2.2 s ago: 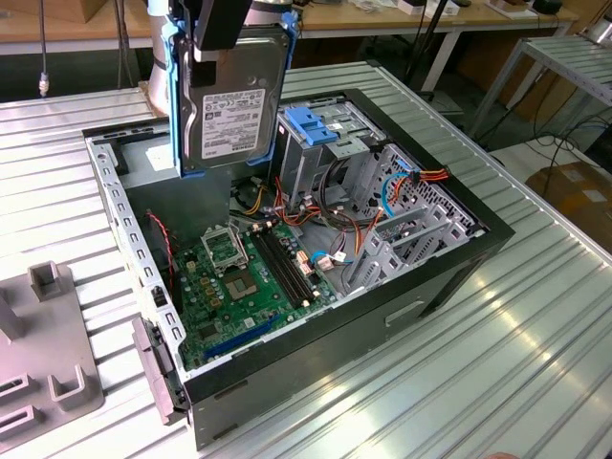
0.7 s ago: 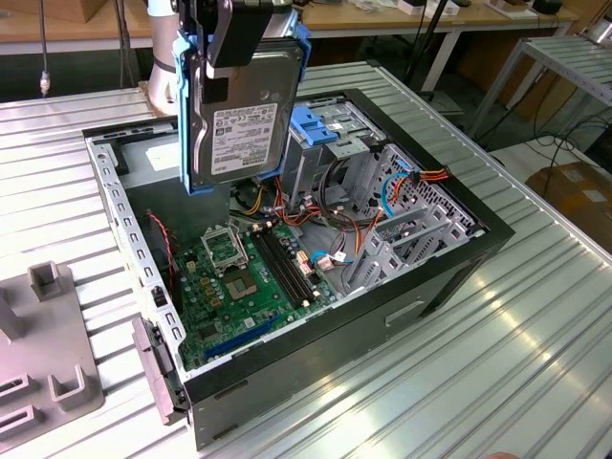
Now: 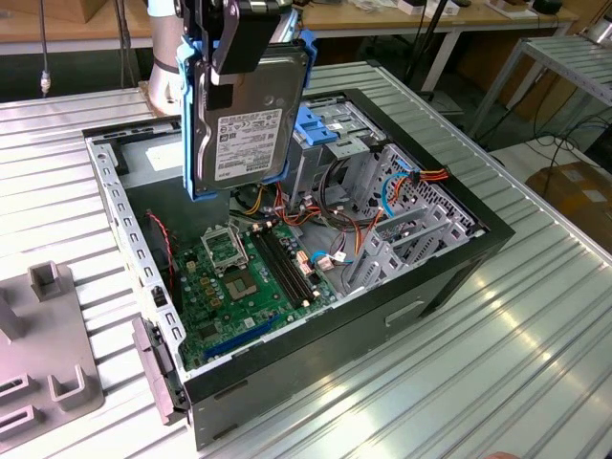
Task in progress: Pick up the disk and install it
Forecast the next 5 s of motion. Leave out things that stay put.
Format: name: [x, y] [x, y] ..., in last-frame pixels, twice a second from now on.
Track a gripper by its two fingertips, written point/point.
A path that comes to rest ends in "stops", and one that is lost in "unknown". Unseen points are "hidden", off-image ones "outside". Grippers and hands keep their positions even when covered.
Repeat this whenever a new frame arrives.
hard disk in blue caddy: [246, 117] [249, 121] [255, 124] [263, 124] [272, 122] [276, 125] [280, 129] [285, 134] [289, 139] [294, 143] [298, 148]
gripper: [209, 87]/[222, 106] [212, 91]/[225, 111] [217, 94]/[230, 113] [230, 93]/[243, 112] [236, 92]/[250, 111] [241, 94]/[254, 113] [245, 98]/[259, 118] [251, 105]/[266, 125] [256, 110]/[271, 131] [262, 115]/[277, 136] [267, 119]/[283, 140]

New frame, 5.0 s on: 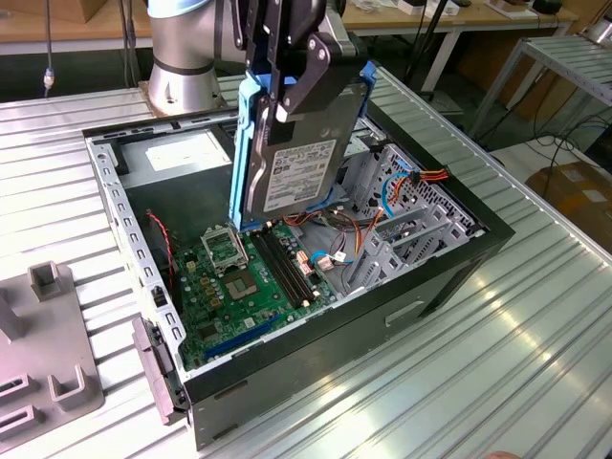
hard disk in blue caddy: [298, 148] [315, 146] [332, 144] [349, 142] [358, 143] [363, 145] [370, 152] [378, 159] [385, 165] [390, 165] [394, 165]
gripper: [267, 119]/[283, 140] [285, 117]/[301, 137] [312, 113]/[328, 132] [329, 110]/[345, 129] [337, 109]/[354, 128] [341, 113]/[358, 132] [349, 121]/[366, 140] [357, 130]/[376, 150] [371, 135]/[390, 155] [380, 134]/[399, 154] [381, 134]/[399, 154]

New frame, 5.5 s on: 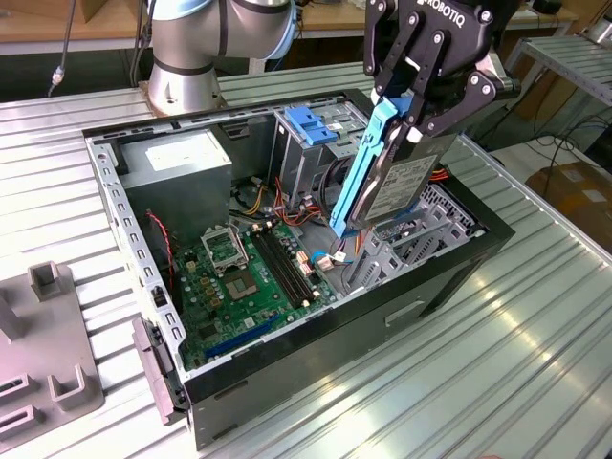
hard disk in blue caddy: [399, 165] [402, 169] [407, 173] [425, 172] [447, 168] [451, 167] [452, 167] [451, 168] [449, 169] stops
gripper: [381, 134]/[399, 153] [383, 136]/[402, 156] [392, 144]/[411, 164] [416, 140]/[435, 160] [439, 136]/[458, 154] [442, 136]/[460, 153] [442, 136]/[460, 153] [442, 136]/[460, 153] [441, 136]/[460, 153] [437, 138]/[455, 155] [433, 140]/[452, 157]

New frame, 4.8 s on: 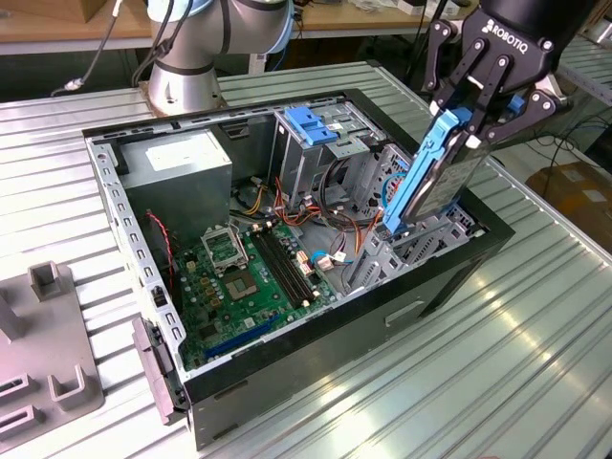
hard disk in blue caddy: [447, 170] [442, 170] [440, 170] [439, 173] [438, 175] [437, 177] [436, 180] [435, 181] [435, 182] [433, 184] [431, 188]
gripper: [434, 139]/[453, 157] [430, 139]/[448, 156] [428, 143]/[446, 160] [428, 146]/[446, 163] [428, 148]/[446, 165] [427, 150]/[445, 166] [427, 151]/[444, 167] [426, 153]/[443, 169] [425, 154]/[442, 171] [423, 157]/[441, 174] [421, 162]/[438, 178]

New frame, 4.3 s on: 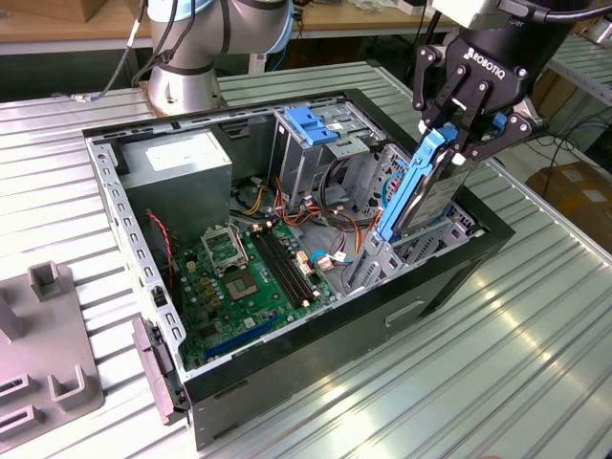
hard disk in blue caddy: [434, 183] [432, 186] [429, 190] [427, 193] [425, 196] [423, 199] [422, 202] [420, 205] [418, 207] [417, 210] [415, 213]
gripper: [424, 156]/[442, 172] [422, 160]/[439, 177] [420, 164]/[437, 180] [418, 167]/[435, 183] [416, 170]/[433, 186] [415, 173]/[431, 189] [413, 177]/[429, 193] [411, 180]/[427, 196] [409, 183]/[425, 199] [407, 187]/[423, 203] [406, 190]/[421, 206]

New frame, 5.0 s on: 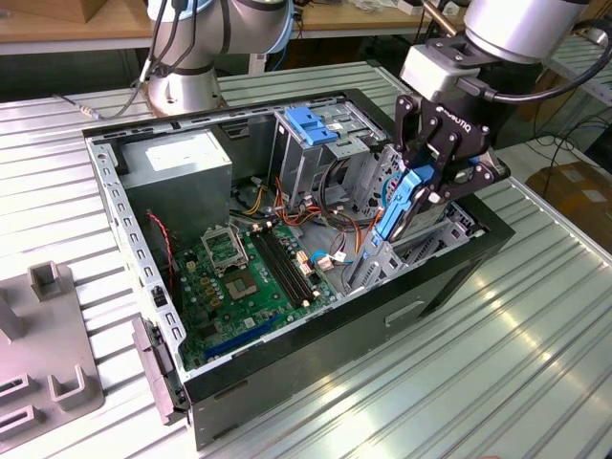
hard disk in blue caddy: [415, 213] [413, 216] [411, 220] [408, 224] [408, 225] [406, 227] [403, 232] [393, 251] stops
gripper: [406, 190]/[421, 206] [403, 194]/[418, 210] [401, 198]/[416, 214] [399, 202]/[414, 217] [399, 203]/[413, 218] [399, 203]/[413, 218] [397, 201]/[415, 220] [397, 200]/[416, 220] [402, 207]/[410, 215] [406, 211]/[406, 211] [406, 211]/[406, 211]

